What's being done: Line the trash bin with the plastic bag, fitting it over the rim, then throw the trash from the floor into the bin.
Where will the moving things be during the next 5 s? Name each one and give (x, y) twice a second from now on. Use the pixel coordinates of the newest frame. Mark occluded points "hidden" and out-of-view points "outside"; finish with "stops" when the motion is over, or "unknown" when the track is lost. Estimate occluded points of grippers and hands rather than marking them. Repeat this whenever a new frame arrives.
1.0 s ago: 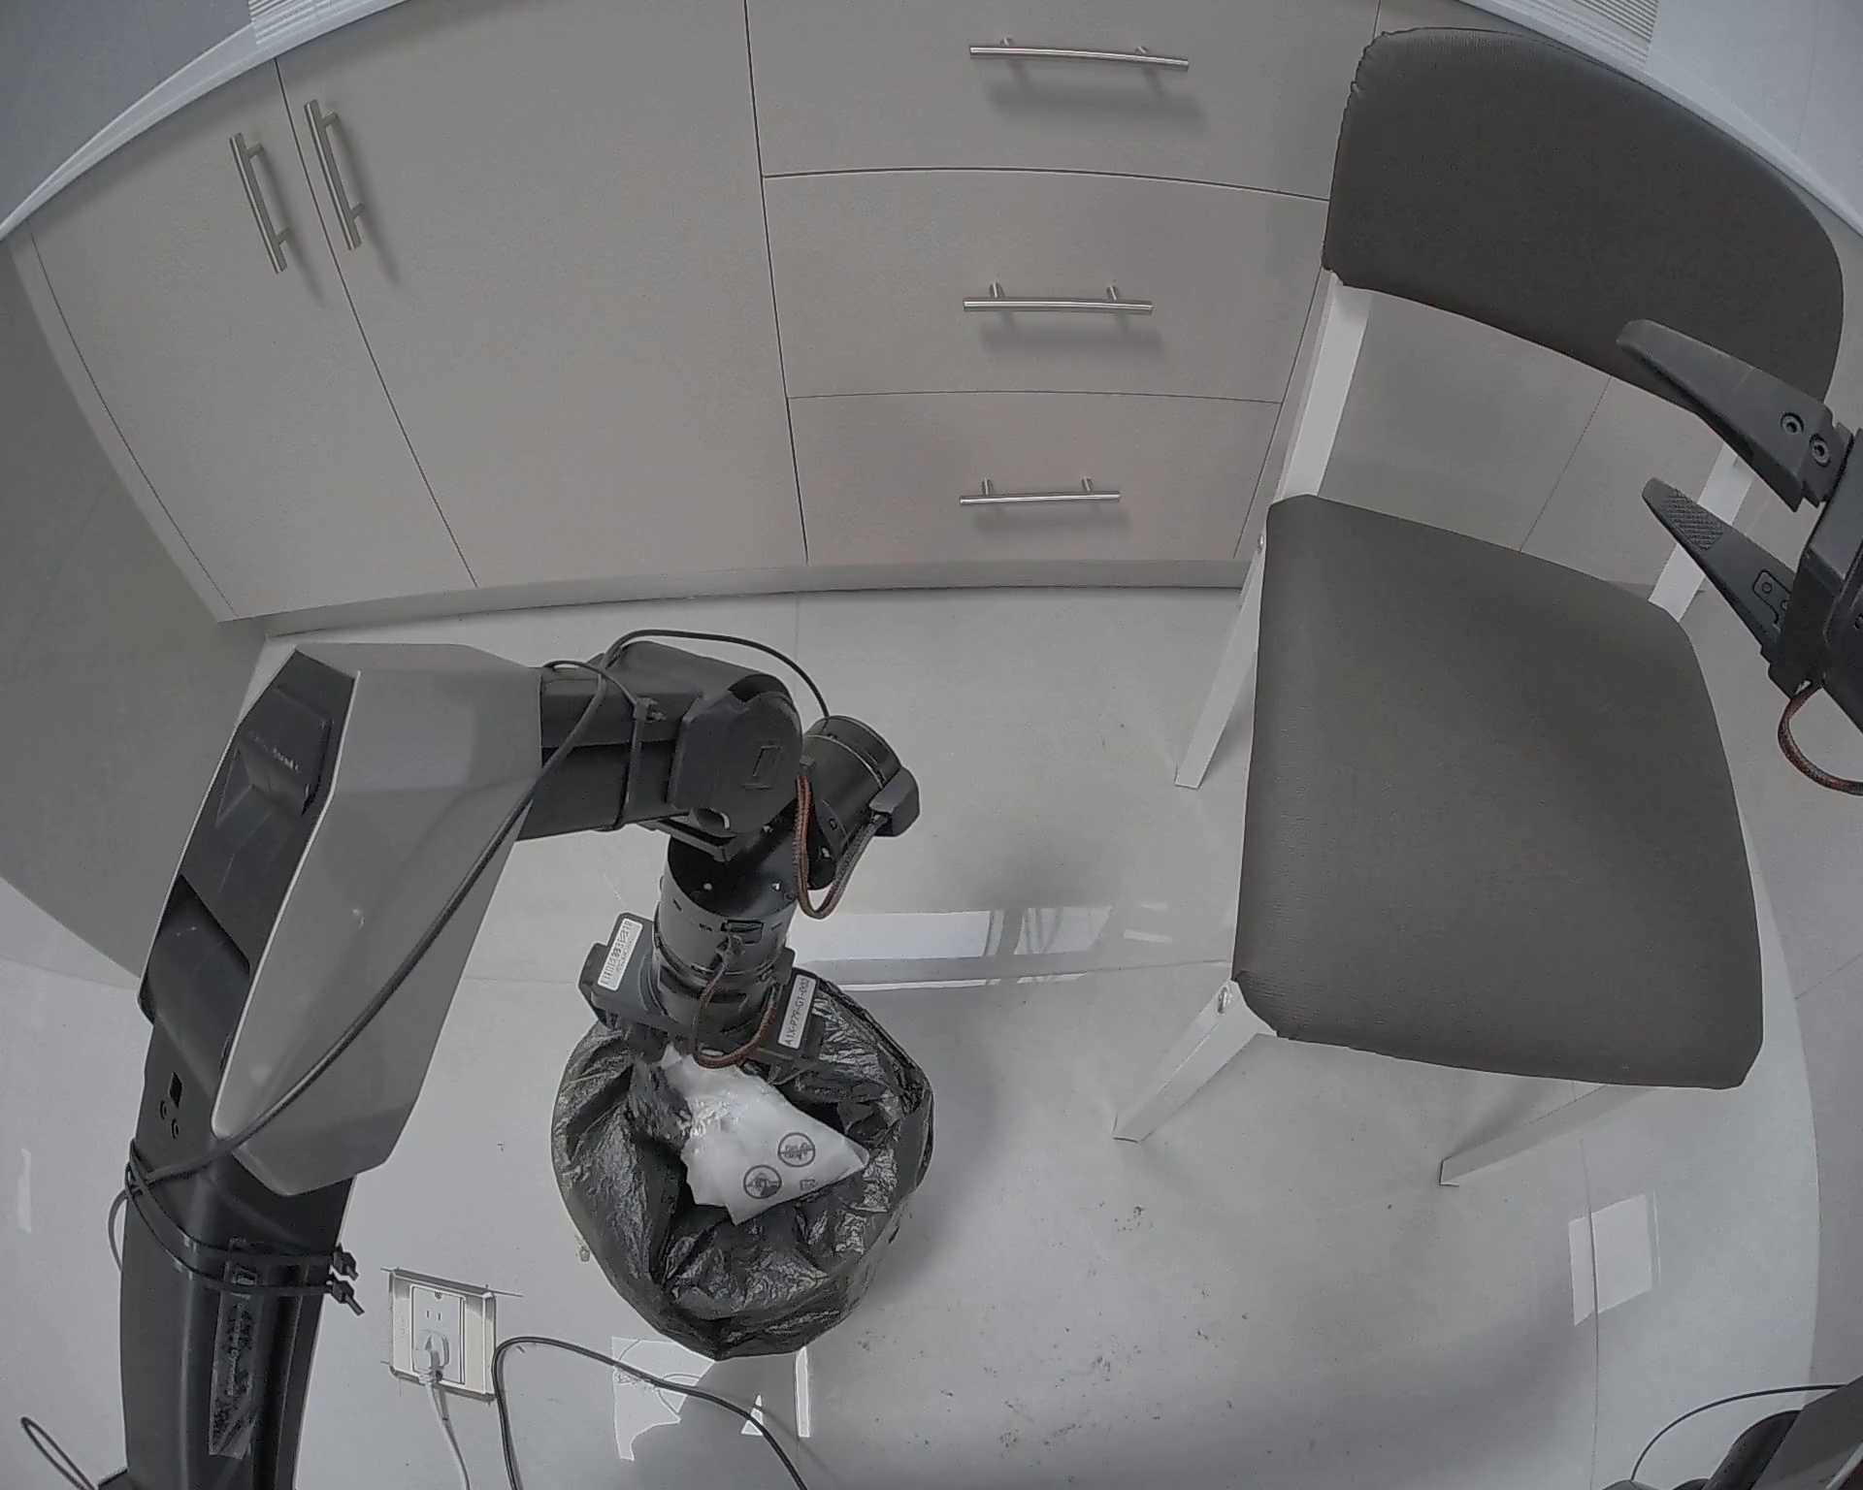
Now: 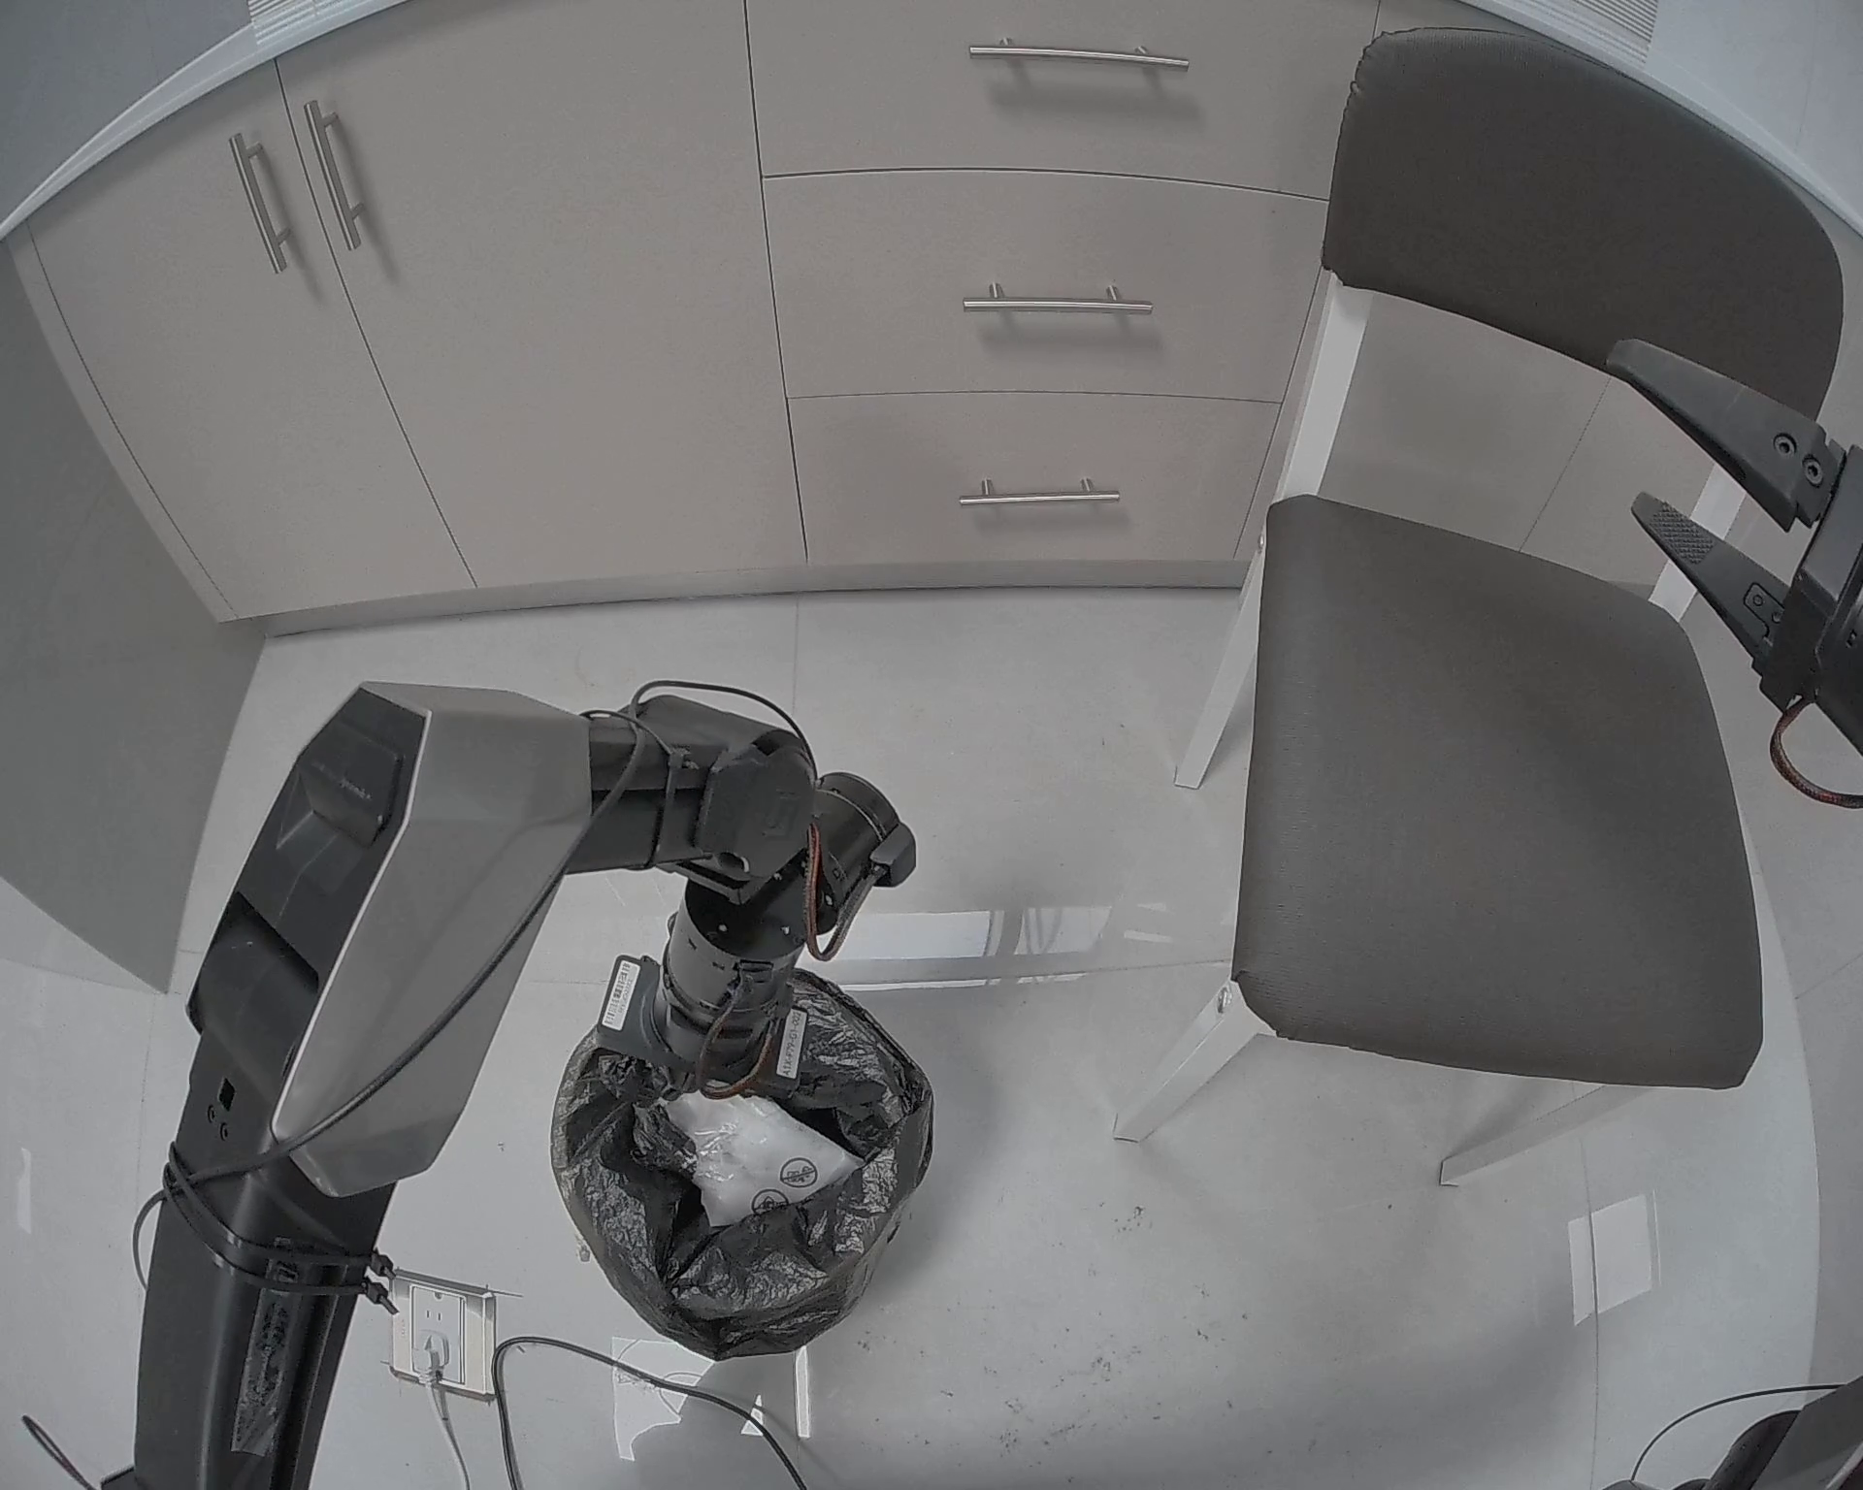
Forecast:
robot's left gripper: (689, 1072) (712, 1094) (702, 1129) (719, 1141) (717, 1157) (713, 1166) (713, 1174) (719, 1177) (740, 1170) (746, 1176) (758, 1161)

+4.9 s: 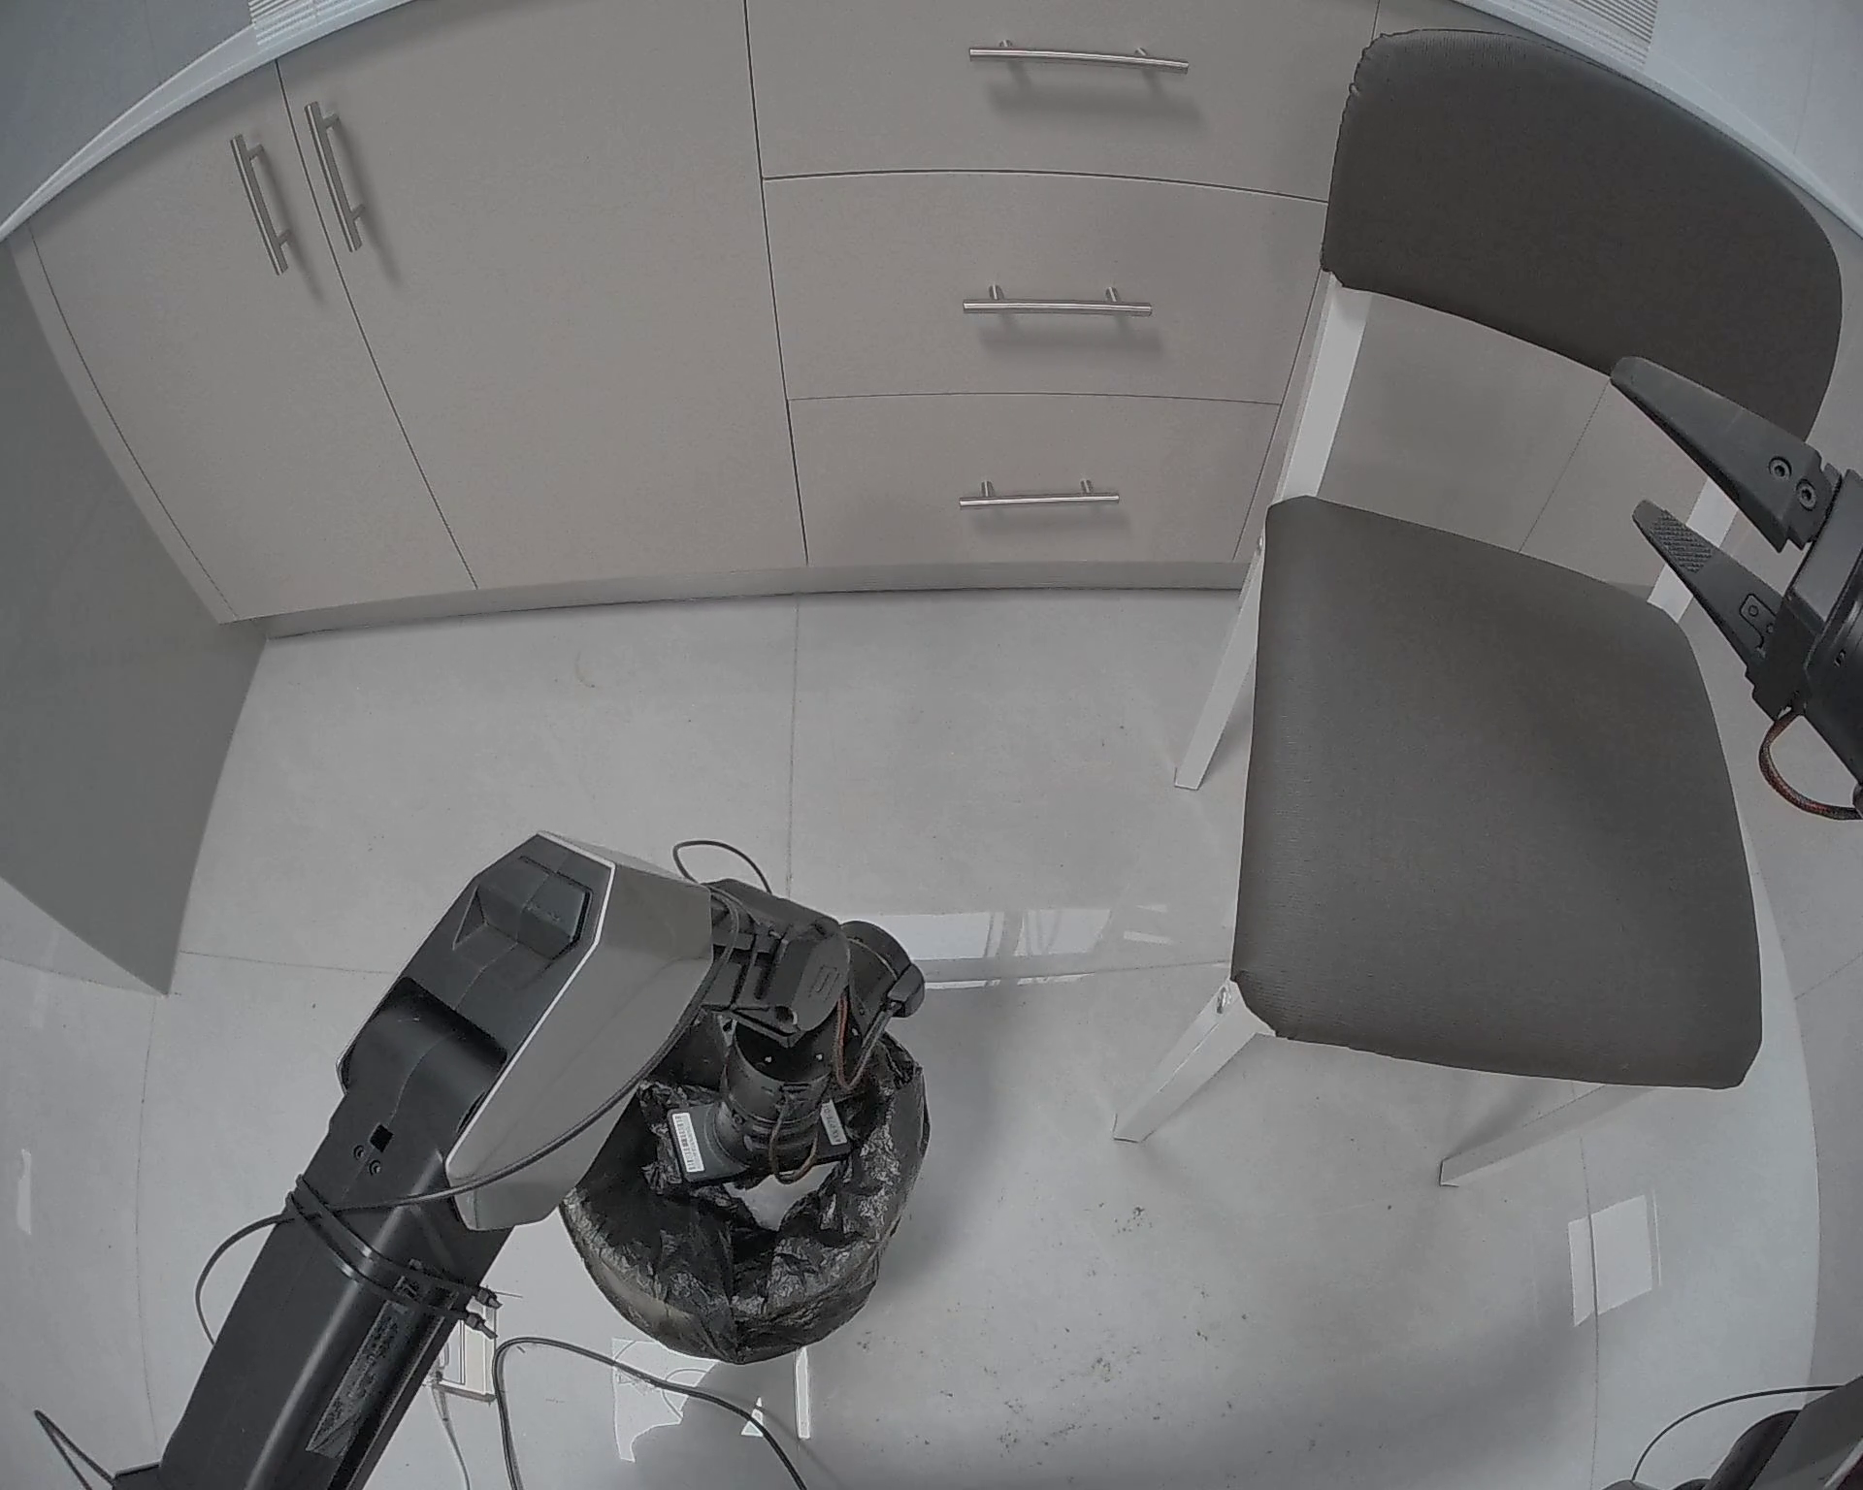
robot's left gripper: (749, 1174) (780, 1095) (681, 973) (119, 785) outside outside outside outside (84, 1294) (124, 1321) (128, 1323)
robot's right gripper: (1674, 484) (1669, 489) (1680, 486) (1750, 488) outside outside outside outside (1831, 1232) (1799, 1254) (1817, 1240)

